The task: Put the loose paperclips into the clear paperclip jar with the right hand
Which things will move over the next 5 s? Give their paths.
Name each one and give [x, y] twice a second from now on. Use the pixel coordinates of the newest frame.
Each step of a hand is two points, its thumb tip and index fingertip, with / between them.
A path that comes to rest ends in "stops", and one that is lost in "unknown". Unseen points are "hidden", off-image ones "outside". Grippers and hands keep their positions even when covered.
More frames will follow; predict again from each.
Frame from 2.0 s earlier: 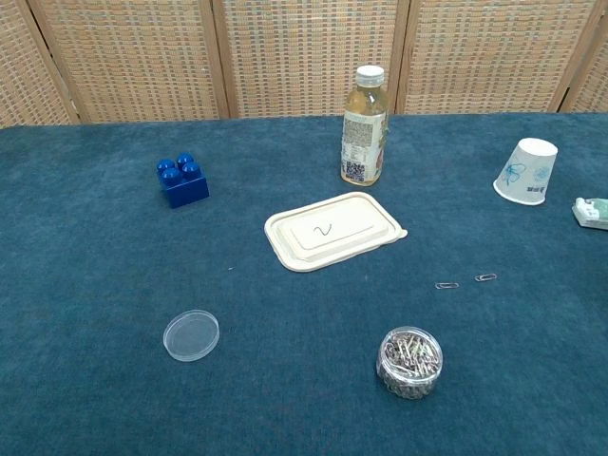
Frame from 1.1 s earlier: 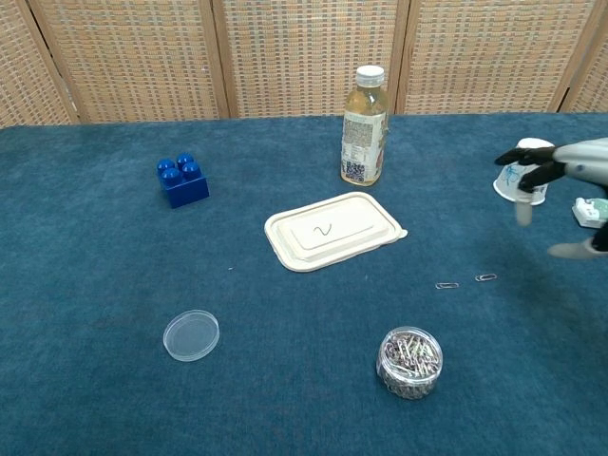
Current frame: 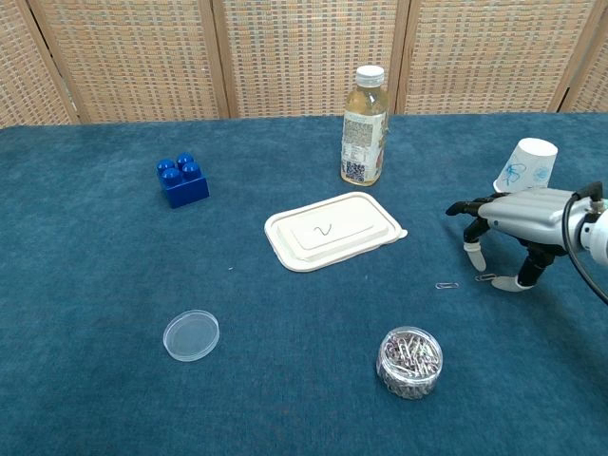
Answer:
silver paperclip: [485, 277] [485, 278] [488, 282] [481, 274] [449, 302] [421, 333] [417, 351] [417, 355] stops
silver and black robot hand: [494, 282]/[482, 270] [491, 283]/[481, 272] [489, 284]/[489, 279] [480, 276]/[482, 272] [449, 304]/[449, 299] [423, 334]/[419, 330] [419, 353]/[416, 349] [421, 356]/[415, 350] [421, 337]/[403, 325] [425, 275]/[412, 261] [444, 283]/[434, 271]

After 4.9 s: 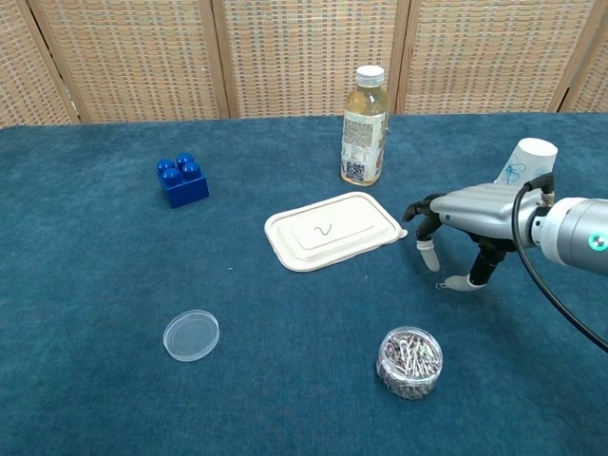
silver paperclip: [447, 285] [447, 285] [449, 285] [452, 284] [459, 281] [465, 278] [450, 266] [404, 304] [399, 333] [400, 349] [403, 351]
silver and black robot hand: [446, 282]/[435, 270] [439, 289]/[429, 276] [443, 286]/[436, 276] [446, 287]/[440, 280] [452, 285]/[447, 281] [460, 284]/[457, 281] [446, 272]/[443, 268] [398, 313]/[394, 311] [395, 342]/[390, 339] [399, 351]/[394, 349] [408, 349]/[396, 339]

